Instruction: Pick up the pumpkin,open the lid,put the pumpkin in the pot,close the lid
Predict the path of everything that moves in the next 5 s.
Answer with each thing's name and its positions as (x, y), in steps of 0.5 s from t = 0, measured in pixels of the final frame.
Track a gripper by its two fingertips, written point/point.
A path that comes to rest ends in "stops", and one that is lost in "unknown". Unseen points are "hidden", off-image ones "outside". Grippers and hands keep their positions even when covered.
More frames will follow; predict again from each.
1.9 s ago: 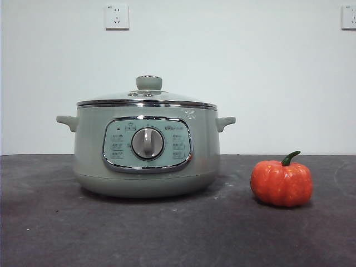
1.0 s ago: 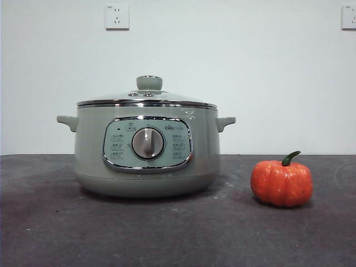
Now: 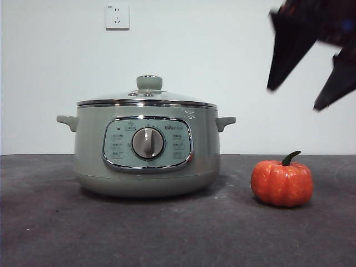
orange toy pumpkin: (281, 182) (282, 182) (287, 172) (311, 60) (326, 9) (329, 2) (329, 2) (328, 3) (241, 30) (170, 93) hidden
glass pot lid with green knob: (147, 96) (147, 96) (147, 96) (147, 96) (147, 96) (147, 96) (147, 96) (140, 71) hidden hidden hidden
left gripper: outside outside outside (84, 18)/(114, 0) (118, 61)/(150, 47) (136, 89)/(169, 83) (140, 90)/(164, 87) (131, 57)/(157, 55) outside outside outside
right gripper: (270, 90)/(316, 110) (257, 175)/(303, 172) (263, 175)/(310, 170) (286, 55)/(337, 58) outside outside outside outside (187, 31)/(230, 46) (149, 89)/(187, 94) (131, 134)/(170, 134)

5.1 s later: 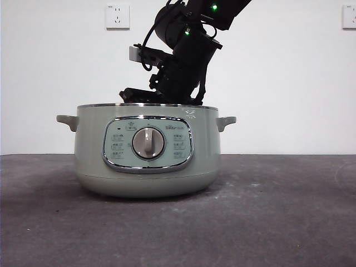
glass pot lid with green knob: hidden hidden (108, 23) (135, 64) (142, 82) (145, 90) (146, 93) stops
left gripper: outside outside outside (126, 51)/(152, 49) (135, 71)/(159, 68) (138, 80)/(162, 77) (139, 87)/(163, 85) (139, 88)/(165, 87) (136, 86)/(171, 78) (106, 17)/(141, 1) outside

